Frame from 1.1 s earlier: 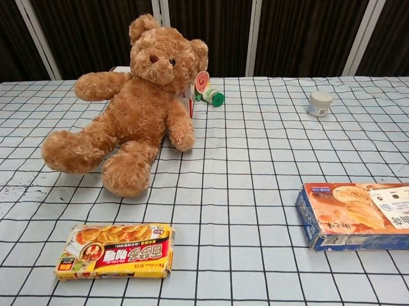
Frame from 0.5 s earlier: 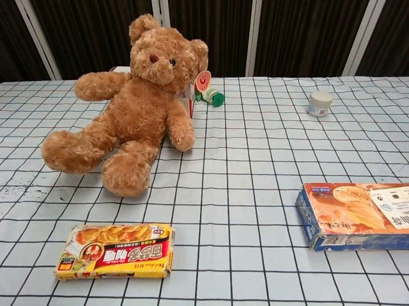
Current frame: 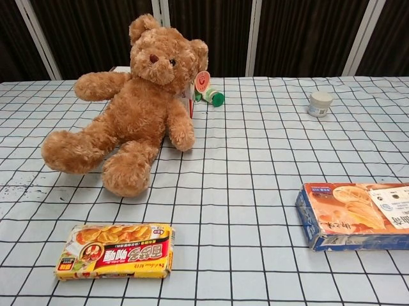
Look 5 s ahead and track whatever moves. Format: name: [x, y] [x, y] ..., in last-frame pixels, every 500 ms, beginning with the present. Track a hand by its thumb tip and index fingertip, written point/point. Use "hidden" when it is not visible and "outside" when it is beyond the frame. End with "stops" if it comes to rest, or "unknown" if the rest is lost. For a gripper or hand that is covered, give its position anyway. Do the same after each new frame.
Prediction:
brown teddy bear: [136, 106] [136, 106] [136, 106] [136, 106] [135, 106] [129, 107] [121, 107] [124, 106] [122, 106] [120, 107] [125, 106]
black robot hand with orange thumb: outside outside [41, 72]/[44, 67] [89, 85]/[85, 76] [98, 81]/[95, 73] [89, 86]/[88, 80] [79, 94]/[78, 89] [81, 88]/[81, 83] [80, 93]/[79, 87] [79, 100]/[77, 95] [84, 96]/[83, 91]

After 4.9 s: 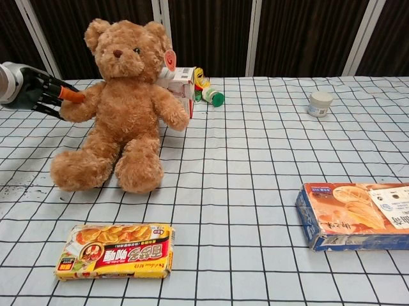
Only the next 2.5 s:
brown teddy bear: [124, 106] [127, 105] [118, 106] stops
black robot hand with orange thumb: [84, 98]/[82, 93] [86, 87]/[84, 83] [86, 106]/[77, 92] [60, 99]/[58, 80] outside outside

